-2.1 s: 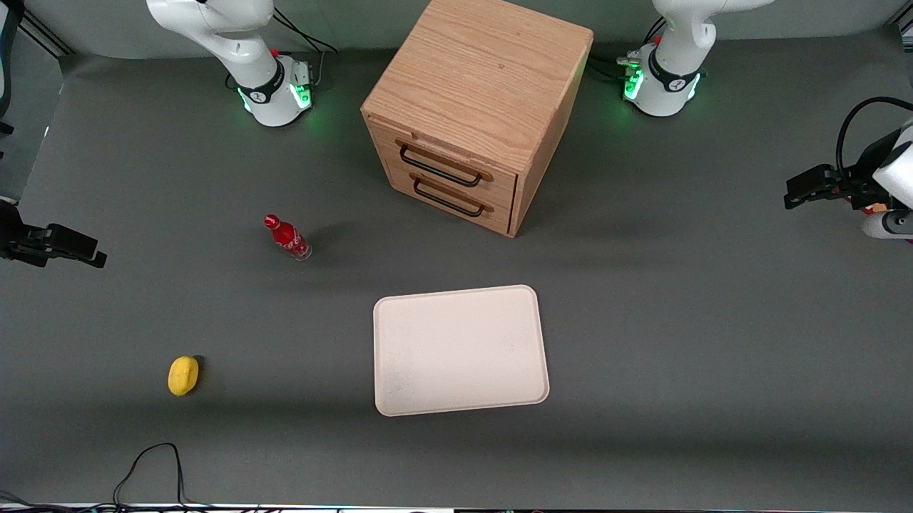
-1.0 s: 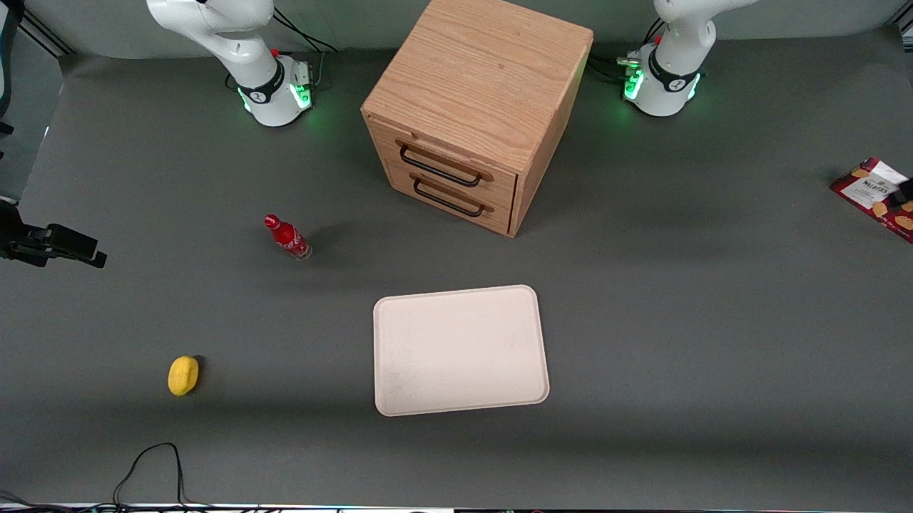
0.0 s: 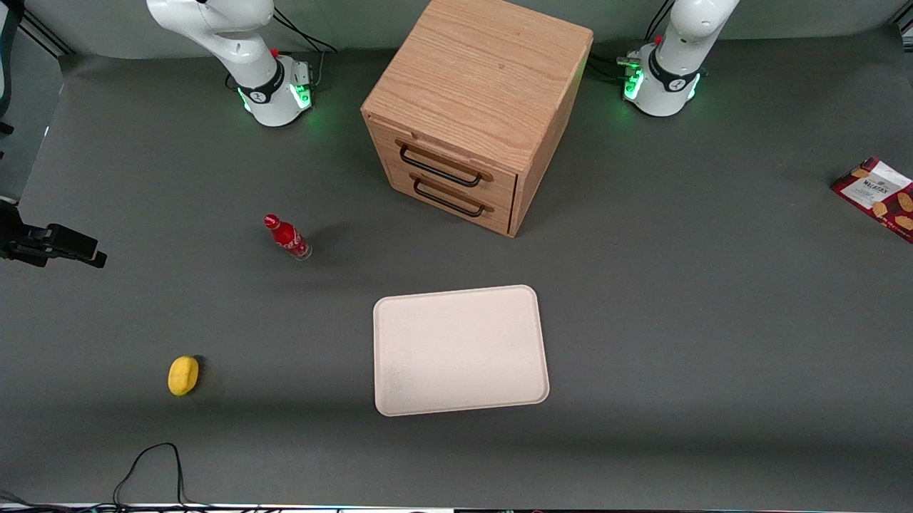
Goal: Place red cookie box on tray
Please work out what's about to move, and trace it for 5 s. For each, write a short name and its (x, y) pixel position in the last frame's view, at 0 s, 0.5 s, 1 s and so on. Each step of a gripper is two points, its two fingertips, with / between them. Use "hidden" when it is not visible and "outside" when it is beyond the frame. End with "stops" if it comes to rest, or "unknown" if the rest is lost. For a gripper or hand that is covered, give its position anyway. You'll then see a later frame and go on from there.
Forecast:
gripper: outside outside outside outside outside (903, 200)/outside (900, 200)/(911, 187) outside outside outside outside

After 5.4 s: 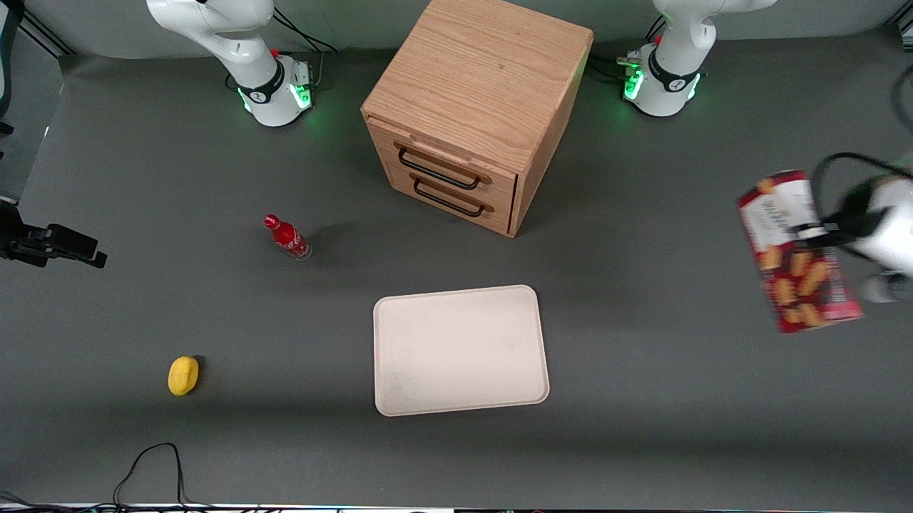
red cookie box: (799, 251) (650, 263) (568, 275) (543, 310) (537, 327) (533, 334) stops
gripper: (813, 246)/(814, 245) (640, 259)/(642, 259) (568, 267)/(570, 267) (541, 307)/(542, 307) (536, 329)/(538, 329) (528, 331)/(529, 331) (524, 336)/(539, 335) (517, 327)/(560, 323) (557, 261)/(612, 251) (695, 219)/(761, 208) (803, 215)/(870, 209)

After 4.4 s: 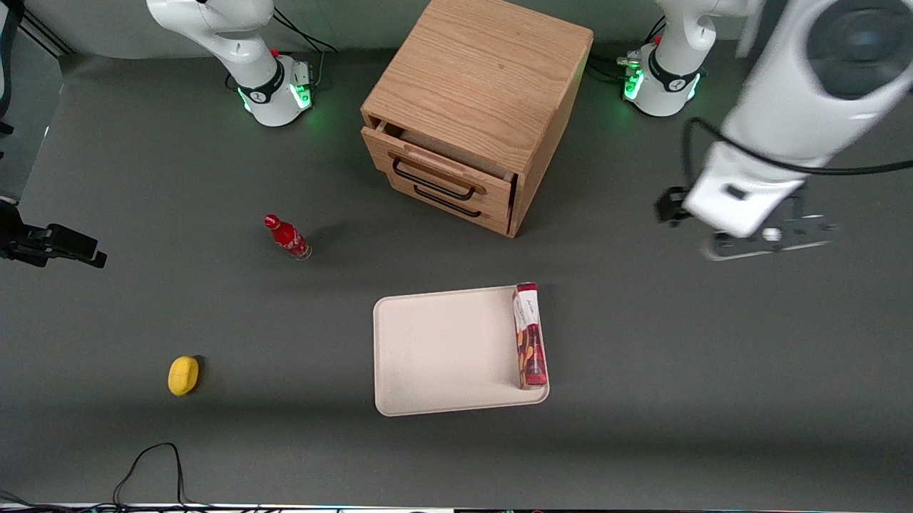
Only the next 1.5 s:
gripper: (670, 222)/(735, 210) (802, 211)/(870, 205) (785, 229)/(848, 225) (776, 225)/(838, 222)

